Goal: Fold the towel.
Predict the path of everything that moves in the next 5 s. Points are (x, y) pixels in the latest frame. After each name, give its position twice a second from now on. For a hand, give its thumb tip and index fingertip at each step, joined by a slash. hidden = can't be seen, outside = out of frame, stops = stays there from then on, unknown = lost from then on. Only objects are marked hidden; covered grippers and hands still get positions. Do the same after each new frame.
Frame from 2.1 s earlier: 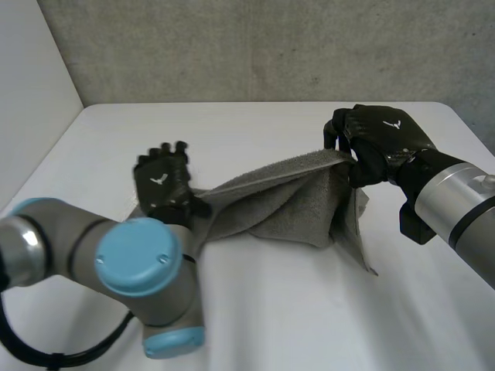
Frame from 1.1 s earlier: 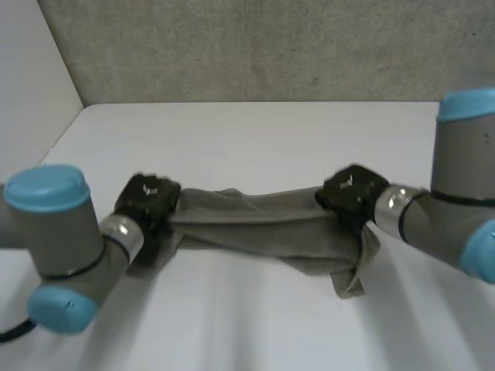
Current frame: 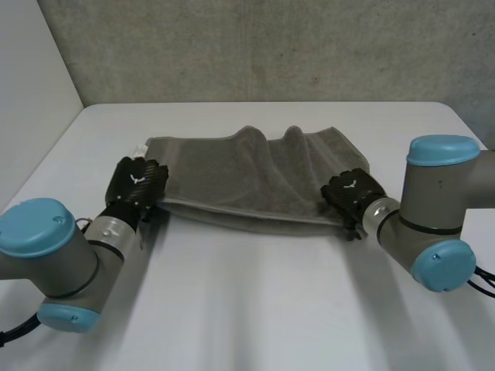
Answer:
gray towel: (258, 180) (258, 178) (254, 176) (250, 176) (245, 177) (245, 180) (258, 198) (267, 217) (257, 205) (253, 203) (251, 202)
left hand: (155, 208)/(164, 192) (135, 202)/(144, 182) (125, 195)/(134, 173) (117, 189)/(126, 168) (109, 184)/(117, 164) (106, 192)/(115, 173) (118, 228)/(134, 207) (137, 208)/(155, 183) (146, 188)/(175, 141) (143, 177)/(183, 126) (134, 177)/(181, 132)
right hand: (348, 230)/(328, 203) (372, 216)/(365, 180) (333, 233)/(328, 179) (332, 230)/(327, 186) (338, 223)/(333, 194) (358, 219)/(349, 201) (408, 220)/(384, 198) (401, 204)/(379, 180) (378, 185)/(358, 137) (378, 210)/(350, 151) (379, 224)/(349, 163)

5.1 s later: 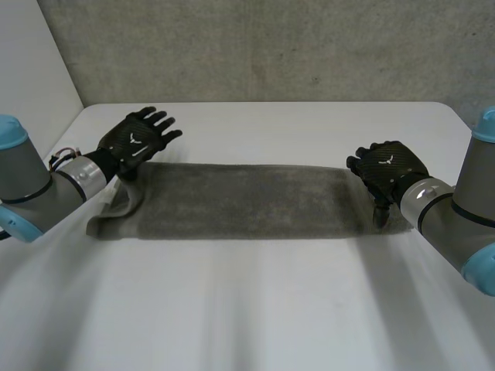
gray towel: (251, 202) (244, 198) (248, 203) (251, 204) (253, 203) (334, 210) (305, 213) (276, 215) (244, 216) (238, 219) (238, 220)
left hand: (133, 178)/(181, 133) (117, 162)/(158, 112) (127, 176)/(162, 116) (139, 190)/(158, 121) (149, 202)/(150, 124) (144, 196)/(142, 114) (162, 188)/(163, 106) (180, 181)/(183, 97) (166, 151)/(162, 58) (184, 181)/(182, 98) (204, 184)/(205, 102)
right hand: (379, 226)/(349, 165) (378, 230)/(349, 168) (381, 225)/(352, 164) (393, 221)/(371, 178) (407, 217)/(394, 199) (480, 147)/(466, 133) (419, 168)/(405, 149) (358, 188)/(344, 164) (231, 229)/(217, 212) (252, 219)/(230, 162) (286, 190)/(267, 122)

